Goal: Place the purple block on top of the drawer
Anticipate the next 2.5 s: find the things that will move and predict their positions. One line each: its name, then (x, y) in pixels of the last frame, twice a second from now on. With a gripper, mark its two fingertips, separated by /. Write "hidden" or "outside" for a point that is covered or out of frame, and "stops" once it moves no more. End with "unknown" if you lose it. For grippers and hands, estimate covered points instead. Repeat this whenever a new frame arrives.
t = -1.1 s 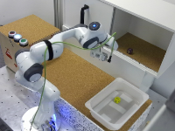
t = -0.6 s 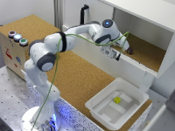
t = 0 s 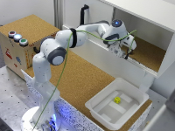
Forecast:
gripper: (131, 48)/(122, 44) (133, 50)/(124, 46) (134, 50)/(127, 46) (133, 49)/(129, 48) (128, 47)/(124, 46) (112, 47)/(108, 46)

